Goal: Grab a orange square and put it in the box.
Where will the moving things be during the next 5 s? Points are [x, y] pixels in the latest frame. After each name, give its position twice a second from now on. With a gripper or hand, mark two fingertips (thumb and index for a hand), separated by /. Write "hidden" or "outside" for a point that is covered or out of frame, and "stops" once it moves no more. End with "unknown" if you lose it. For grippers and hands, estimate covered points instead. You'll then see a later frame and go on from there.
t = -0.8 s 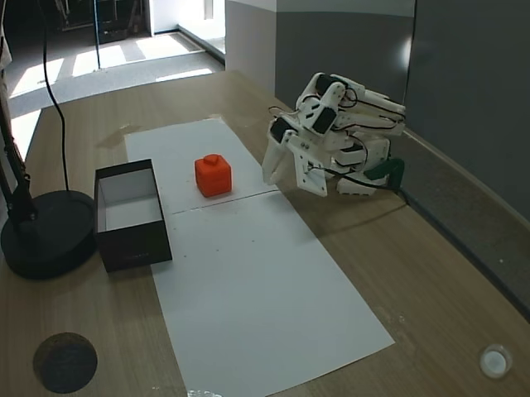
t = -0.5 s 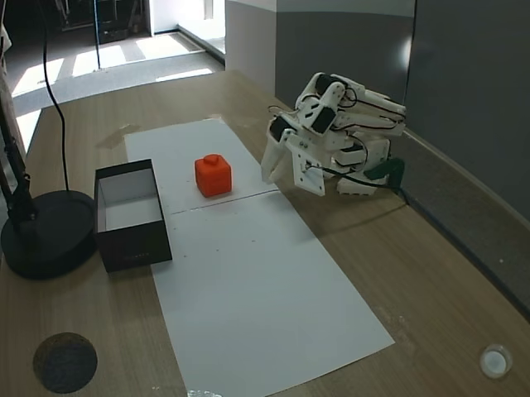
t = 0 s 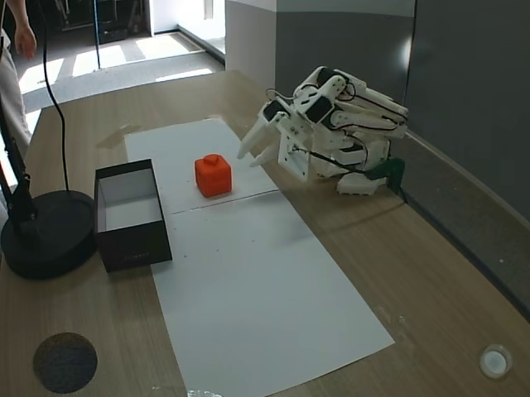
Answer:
orange cube: [213, 175] [213, 175] [213, 175] [200, 132] [188, 88] [175, 61] [162, 102] [148, 143] [138, 178] [138, 189] [139, 200]
white robot gripper: [238, 158]/[251, 165] [212, 95]/[247, 126] [185, 157]/[221, 162] [175, 116]/[212, 123] [165, 75]/[202, 84] [154, 51]/[192, 61] [141, 95]/[178, 103] [128, 140]/[164, 145] [126, 166]/[160, 170] [170, 120]/[193, 124] [213, 73]/[226, 79]
human hand: [18, 53]/[27, 60] [47, 61]/[51, 69] outside outside outside outside outside outside outside outside outside

